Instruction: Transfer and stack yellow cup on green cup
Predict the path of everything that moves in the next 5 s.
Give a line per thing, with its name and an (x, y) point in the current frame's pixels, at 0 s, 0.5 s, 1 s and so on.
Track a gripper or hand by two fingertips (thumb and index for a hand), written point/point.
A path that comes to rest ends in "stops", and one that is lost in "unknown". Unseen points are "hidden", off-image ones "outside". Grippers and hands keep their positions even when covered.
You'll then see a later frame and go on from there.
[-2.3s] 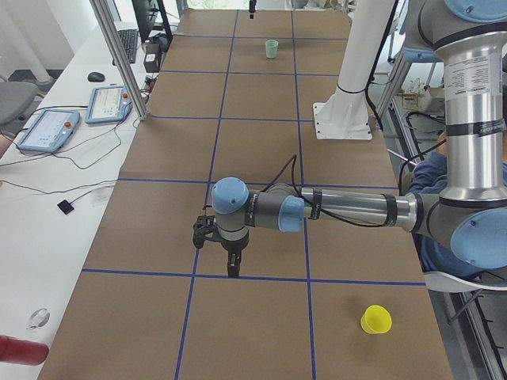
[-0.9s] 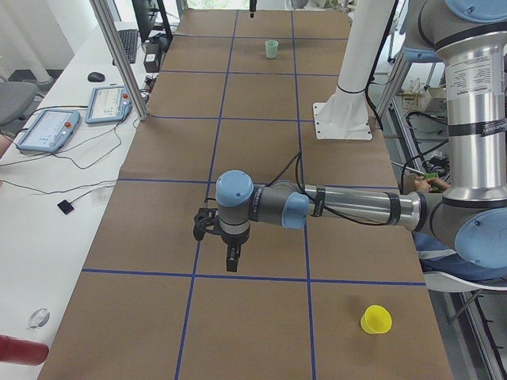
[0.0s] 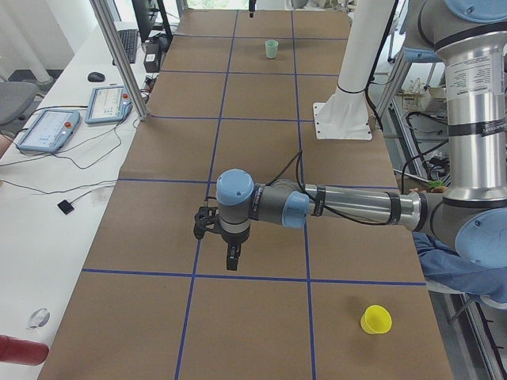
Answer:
robot's left gripper: (234, 266)/(238, 239) (236, 259)/(240, 233) (241, 255)/(246, 229) (242, 259)/(245, 233) (249, 265)/(239, 241) (264, 267)/(245, 251) (295, 290)/(271, 282) (332, 304)/(304, 304) (360, 300)/(333, 306) (376, 299)/(351, 308) (383, 307)/(358, 316)
robot's right gripper: (253, 19)/(254, 14) (252, 19)/(254, 13) (252, 19)/(253, 13) (252, 19)/(253, 14) (252, 22)/(252, 16) (253, 27)/(252, 21) (253, 31)/(252, 26) (253, 33)/(252, 28) (253, 36)/(252, 30) stops

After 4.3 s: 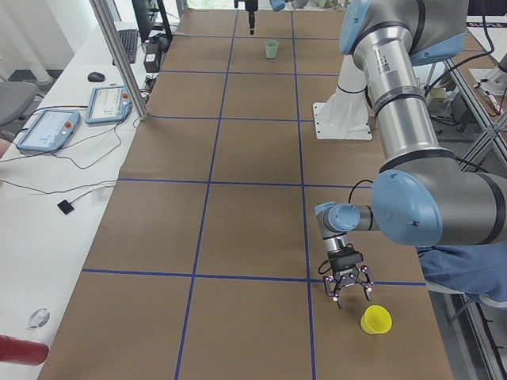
yellow cup: (376, 320) (376, 320) (376, 320) (376, 320) (376, 320) (379, 339) (383, 357) (381, 371) (380, 376) (366, 370) (337, 355)
robot's left gripper: (368, 301)/(342, 308) (381, 301)/(356, 310) (384, 312)/(359, 321) (385, 321)/(360, 330) (386, 328)/(362, 336) (388, 340)/(369, 345) (393, 365)/(372, 371) outside outside outside (348, 375)/(324, 369)
robot's right gripper: (253, 36)/(253, 31) (252, 37)/(252, 32) (252, 37)/(252, 32) (253, 38)/(252, 33) (253, 38)/(253, 33) (253, 38)/(253, 33) (252, 39)/(252, 34) (250, 40)/(250, 35) (246, 43)/(247, 38) stops

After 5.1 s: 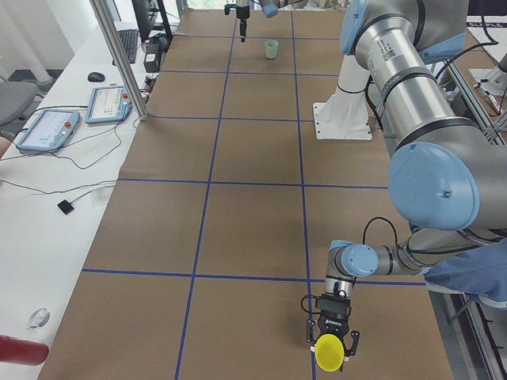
yellow cup: (330, 351) (286, 299) (242, 247) (216, 196) (211, 155) (216, 119) (221, 89) (226, 77) (233, 80) (240, 82) (245, 82)
robot's left gripper: (338, 370)/(315, 363) (301, 333)/(284, 321) (240, 260)/(231, 249) (213, 210)/(210, 201) (206, 160)/(210, 151) (211, 121)/(219, 113) (219, 99)/(228, 92) (225, 85)/(235, 80) (235, 90)/(247, 87) (240, 93)/(251, 89) (247, 92)/(259, 87)
robot's right gripper: (244, 44)/(245, 39) (244, 44)/(246, 39) (244, 44)/(246, 39) (242, 43)/(245, 38) (234, 41)/(236, 37) (230, 43)/(234, 40) (233, 50)/(237, 47) (236, 56)/(241, 54) (238, 57)/(243, 55) (243, 61)/(247, 58) (246, 64)/(249, 61)

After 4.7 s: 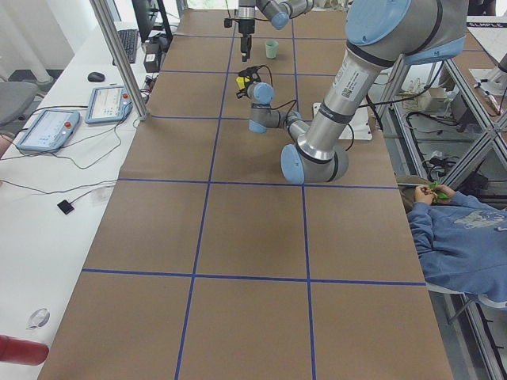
yellow cup: (242, 83) (247, 81) (251, 79) (255, 77) (257, 76) (259, 74) (260, 72) (260, 69) (261, 66) (261, 54) (262, 42)
robot's left gripper: (242, 91)/(253, 87) (250, 93)/(261, 88) (251, 91)/(263, 87) (252, 86)/(264, 82) (252, 84)/(264, 82) (255, 82)/(267, 80) (259, 81)/(271, 79) (261, 79)/(273, 77) (259, 76)/(273, 73) (257, 76)/(274, 72) (247, 82)/(263, 76)
robot's right gripper: (245, 63)/(248, 60) (248, 66)/(250, 63) (255, 73)/(256, 69) (258, 73)/(260, 70) (261, 73)/(263, 70) (263, 74)/(264, 72) (264, 74)/(265, 72) (266, 71)/(266, 71) (264, 64)/(264, 64) (256, 50)/(256, 50) (258, 37)/(258, 37)

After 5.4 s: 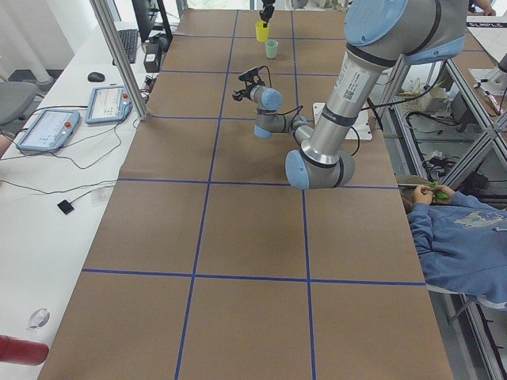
yellow cup: (262, 32) (265, 33) (267, 34) (269, 35) (270, 36) (270, 38) (271, 42) stops
robot's left gripper: (235, 92)/(251, 84) (225, 105)/(238, 94) (223, 108)/(237, 97) (224, 108)/(237, 98) (224, 108)/(237, 98) (224, 109)/(237, 98) (224, 109)/(237, 99) (211, 120)/(224, 109) (184, 144)/(194, 130) (164, 171)/(172, 153) (162, 211)/(175, 193)
robot's right gripper: (266, 30)/(266, 29) (272, 28)/(272, 28) (271, 31)/(272, 31) (272, 33)/(273, 32) (273, 33)/(274, 33) (273, 34)/(274, 34) (272, 37)/(276, 33) (267, 36)/(273, 31) (259, 36)/(265, 31) (251, 31)/(256, 26) (247, 23)/(252, 17)

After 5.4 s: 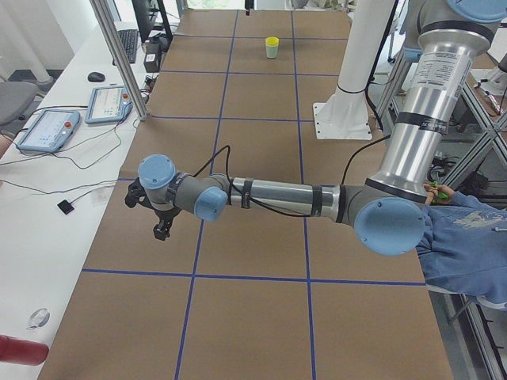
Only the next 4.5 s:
person's left hand: (432, 193)/(427, 186) (431, 191)/(426, 185) (430, 190)/(425, 185) (429, 190)/(424, 186) (428, 191)/(422, 187) (430, 189)/(424, 186) (434, 185)/(431, 181) (437, 184)/(434, 179) (439, 184)/(438, 179) (440, 184)/(444, 179)
person's right hand: (440, 190)/(434, 186) (438, 190)/(433, 187) (437, 190)/(432, 187) (437, 190)/(432, 187) (437, 190)/(432, 187) (437, 190)/(433, 188) outside (449, 186)/(448, 180) (450, 187)/(450, 181) (451, 187)/(453, 182)
robot's left gripper: (168, 235)/(179, 211) (186, 271)/(195, 244) (215, 278)/(221, 250) (220, 271)/(225, 243) (226, 261)/(230, 235) (229, 258)/(233, 233) (231, 262)/(239, 236) (240, 275)/(247, 247) (252, 290)/(260, 263) (252, 287)/(259, 259)
robot's right gripper: (249, 17)/(252, 11) (251, 12)/(254, 5) (252, 10)/(254, 4) (254, 11)/(256, 5) (256, 14)/(258, 8) (255, 13)/(257, 8) (257, 13)/(259, 8) stops

